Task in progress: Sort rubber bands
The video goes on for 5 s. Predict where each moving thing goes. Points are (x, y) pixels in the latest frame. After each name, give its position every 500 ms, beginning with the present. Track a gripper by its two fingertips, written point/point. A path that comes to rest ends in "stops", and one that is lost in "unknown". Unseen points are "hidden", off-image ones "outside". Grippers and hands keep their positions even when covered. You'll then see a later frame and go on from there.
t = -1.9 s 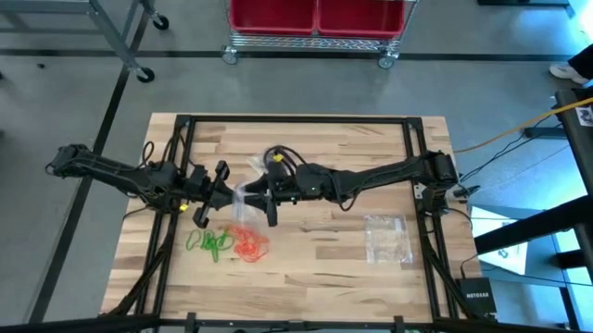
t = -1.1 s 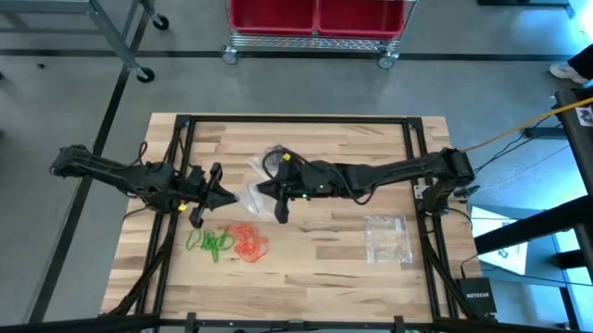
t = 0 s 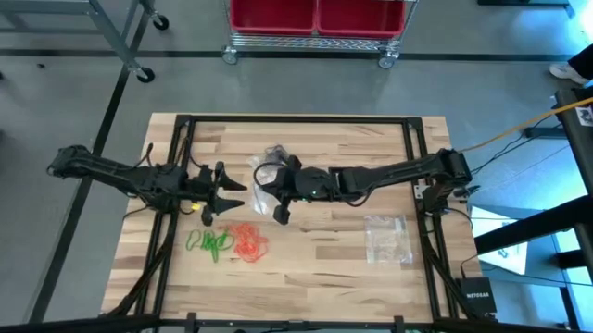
empty clear plastic zip bag: (265, 193) (265, 192) (266, 194) (270, 192) (273, 190) (273, 191) (272, 191) (277, 193) (283, 199) (281, 208) (281, 210)
robot's left gripper: (247, 190)/(244, 203) (252, 183)/(251, 196) (255, 187)/(254, 199) (255, 193)/(255, 193) (245, 192)/(245, 192) (251, 189)/(251, 195) (259, 189)/(258, 198) (257, 194)/(257, 194) (252, 195)/(252, 195) (255, 199)/(255, 204) (257, 201)/(259, 205)
robot's right gripper: (261, 188)/(261, 188) (262, 188)/(262, 188) (261, 189)/(261, 189) (261, 190)/(261, 190) (272, 188)/(272, 188) (271, 189)/(271, 189) (268, 190)/(268, 190) (277, 188)/(277, 188) (281, 194)/(281, 194) (277, 208)/(278, 208) (277, 208)/(280, 198)

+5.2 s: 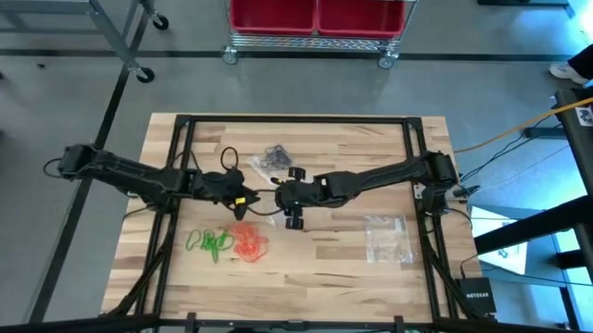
empty clear plastic zip bag: (281, 210) (279, 213) (274, 220) (267, 228) stops
robot's left gripper: (258, 195)/(260, 199) (259, 193)/(261, 198) (260, 195)/(263, 200) (257, 196)/(259, 200) (259, 204)/(261, 209) (259, 205)/(261, 210) (252, 218)/(254, 223) (247, 225)/(249, 230) (256, 223)/(258, 228) (256, 220)/(259, 225) (248, 221)/(250, 227)
robot's right gripper: (280, 204)/(281, 193) (279, 200)/(280, 190) (277, 215)/(280, 206) (294, 213)/(297, 203) (293, 228)/(296, 220) (282, 222)/(286, 215) (281, 218)/(281, 217) stops

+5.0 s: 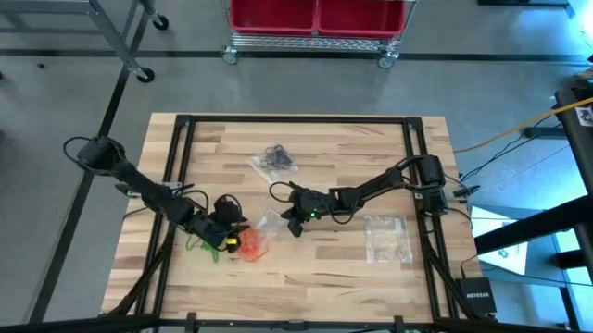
robot's left gripper: (248, 221)/(250, 227) (249, 222)/(250, 228) (249, 222)/(251, 228) (252, 230)/(252, 230) (256, 226)/(256, 226) (259, 216)/(259, 216) (266, 214)/(266, 214) (269, 214)/(269, 214) (265, 214)/(265, 214) (252, 202)/(253, 204) (248, 200)/(251, 208)
robot's right gripper: (282, 215)/(282, 215) (282, 215)/(282, 215) (282, 215)/(282, 215) (282, 215)/(282, 215) (282, 215)/(282, 215) (282, 216)/(282, 216) (281, 217)/(281, 217) (272, 229)/(272, 229) (273, 228)/(273, 228) (273, 225)/(273, 224) (277, 207)/(281, 197)

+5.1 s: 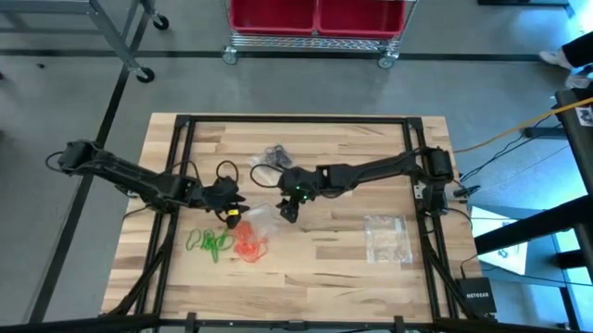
empty clear plastic zip bag: (262, 221) (263, 220) (265, 228) (258, 243) (257, 240) (258, 238) (259, 239) (260, 241) (260, 243) (258, 245) (257, 248)
robot's left gripper: (246, 201)/(249, 209) (254, 205)/(257, 211) (264, 213)/(264, 213) (258, 233)/(258, 233) (260, 231)/(260, 231) (261, 228)/(261, 228) (261, 227)/(261, 227) (261, 227)/(261, 227) (257, 242)/(257, 242) (260, 233)/(260, 233) (260, 233)/(260, 233)
robot's right gripper: (277, 207)/(281, 196) (274, 204)/(279, 193) (279, 205)/(283, 192) (285, 243)/(286, 226) (280, 241)/(282, 224) (279, 241)/(280, 224) (278, 229)/(282, 213) (291, 212)/(297, 197) (278, 241)/(275, 224) (276, 257)/(271, 240) (275, 250)/(272, 241)

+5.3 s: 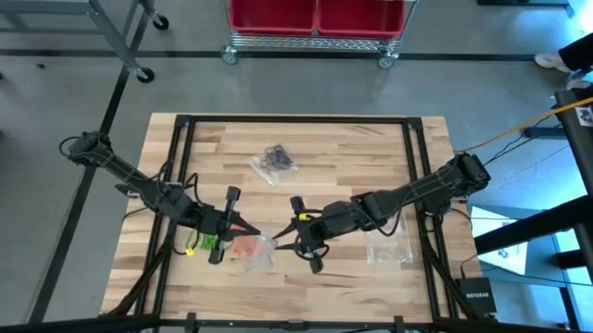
empty clear plastic zip bag: (256, 250) (257, 248) (257, 246) (255, 244) (255, 242) (257, 234) (261, 225) (264, 216) stops
robot's left gripper: (260, 233)/(260, 233) (260, 234)/(260, 234) (259, 237)/(259, 237) (259, 237)/(259, 237) (260, 230)/(260, 231) (249, 226)/(246, 236) (240, 226)/(239, 234) (262, 214)/(263, 224) (264, 207)/(265, 216) (268, 213)/(268, 215) (271, 216)/(271, 218)
robot's right gripper: (275, 248)/(273, 240) (277, 245)/(274, 232) (274, 241)/(272, 229) (273, 241)/(271, 232) (273, 235)/(273, 235) (274, 227)/(274, 227) (278, 214)/(278, 214) (277, 214)/(277, 214) (277, 215)/(277, 215) (277, 217)/(277, 217) (274, 220)/(274, 220)

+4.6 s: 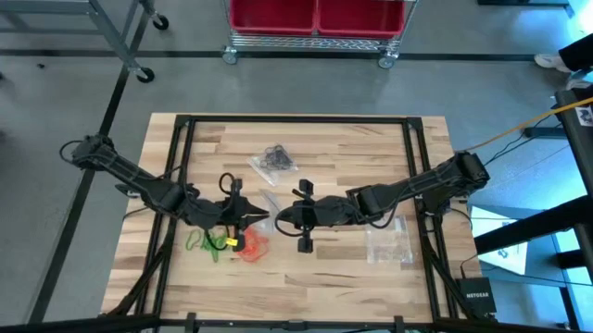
empty clear plastic zip bag: (267, 213) (265, 216) (267, 217) (268, 218) (270, 218) (274, 216) (278, 214) (277, 214) (261, 225) (262, 225) (258, 243)
robot's left gripper: (269, 213)/(269, 215) (271, 217)/(271, 218) (260, 215)/(260, 215) (262, 220)/(262, 223) (270, 212)/(271, 221) (274, 215)/(274, 217) (265, 197)/(265, 197) (253, 204)/(253, 204) (260, 218)/(260, 226) (268, 223)/(268, 227) (257, 258)/(257, 258)
robot's right gripper: (277, 218)/(277, 218) (273, 220)/(273, 220) (278, 217)/(278, 217) (279, 221)/(279, 221) (278, 223)/(278, 223) (277, 225)/(277, 225) (276, 219)/(276, 219) (278, 223)/(278, 223) (270, 232)/(270, 232) (270, 233)/(270, 233) (278, 221)/(278, 221)

